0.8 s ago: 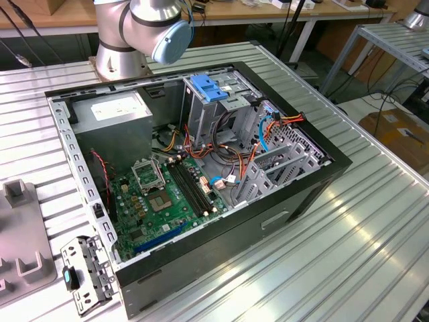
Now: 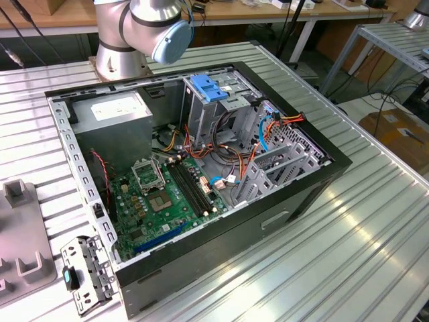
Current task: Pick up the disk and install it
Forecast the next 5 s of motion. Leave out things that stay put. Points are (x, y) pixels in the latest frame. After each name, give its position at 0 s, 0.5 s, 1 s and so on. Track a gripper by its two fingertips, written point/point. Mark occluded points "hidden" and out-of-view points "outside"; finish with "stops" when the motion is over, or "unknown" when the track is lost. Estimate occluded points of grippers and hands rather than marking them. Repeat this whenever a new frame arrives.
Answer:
hard disk in blue caddy: hidden hidden hidden hidden hidden hidden hidden hidden (3, 93) (6, 89) (8, 82)

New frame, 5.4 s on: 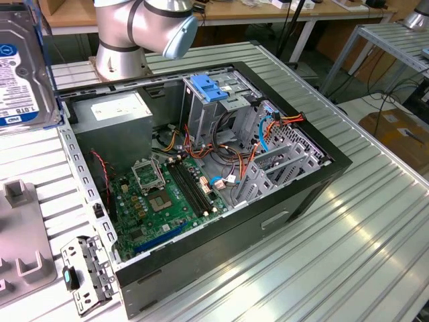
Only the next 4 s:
hard disk in blue caddy: (12, 74) (26, 75) (42, 76) (63, 76) (81, 76) (100, 75) (120, 74) (138, 73) (153, 72)
gripper: outside outside outside/(2, 62) (26, 50)/(30, 63) (48, 50)/(53, 63) (73, 50)/(79, 62) (92, 50)/(99, 62) (116, 50)/(123, 61) (132, 49)/(140, 60)

